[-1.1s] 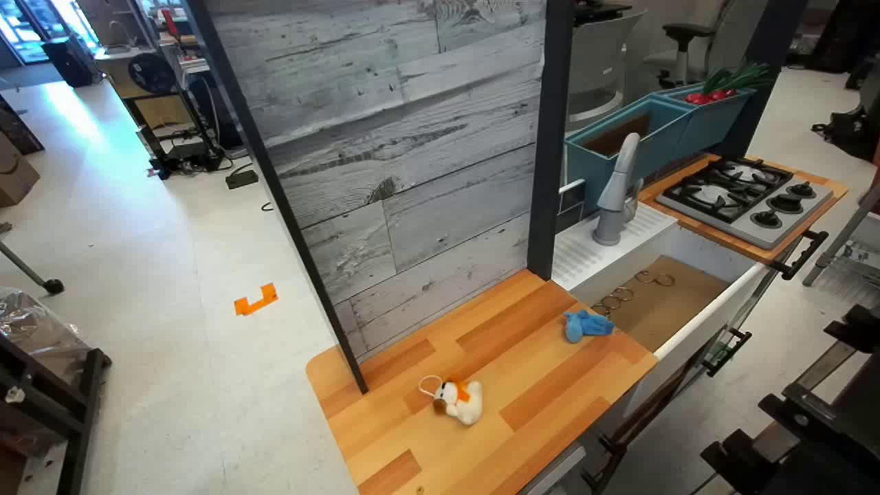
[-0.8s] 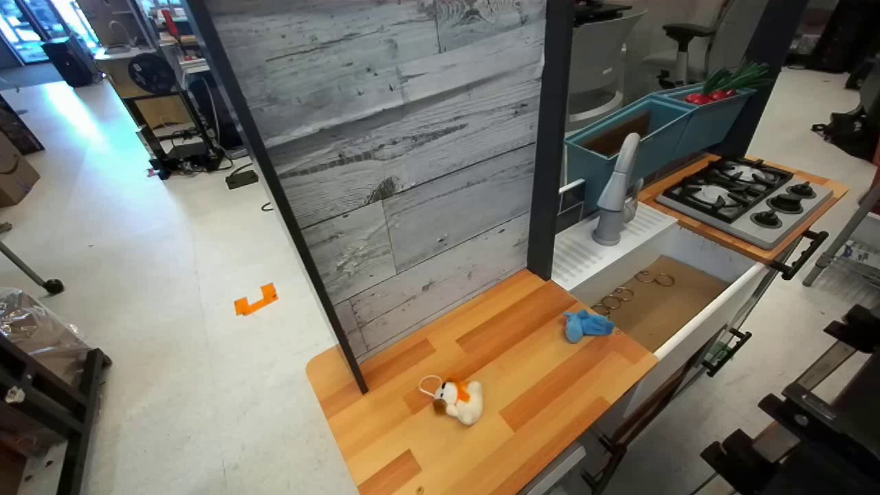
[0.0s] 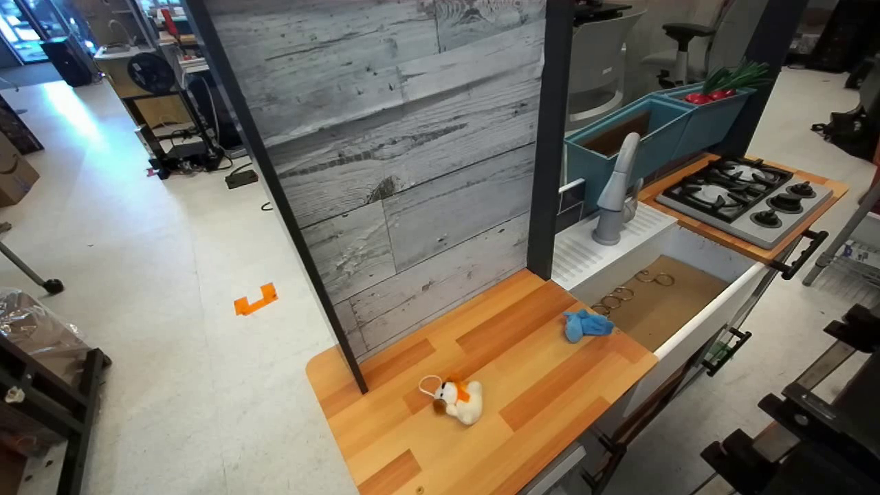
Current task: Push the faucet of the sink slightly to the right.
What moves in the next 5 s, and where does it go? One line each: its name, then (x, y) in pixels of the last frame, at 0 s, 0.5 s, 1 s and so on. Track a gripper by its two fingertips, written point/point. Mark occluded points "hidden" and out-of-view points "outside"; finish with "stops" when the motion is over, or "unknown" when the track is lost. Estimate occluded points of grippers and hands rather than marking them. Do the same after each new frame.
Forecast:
gray toy faucet: (616, 187) (616, 187) (616, 187) (616, 187) (616, 187) (616, 187) (616, 187) (616, 187) (618, 187) (631, 183) (638, 179)
gripper: outside (873, 64)/(827, 84) (754, 138)/(691, 158) (707, 169)/(642, 183) (683, 181)/(620, 194) (669, 187)/(607, 200) (660, 194)/(601, 209) (662, 195)/(604, 211) (669, 192)/(610, 210) (709, 185)/(646, 202) (740, 172)/(674, 185)

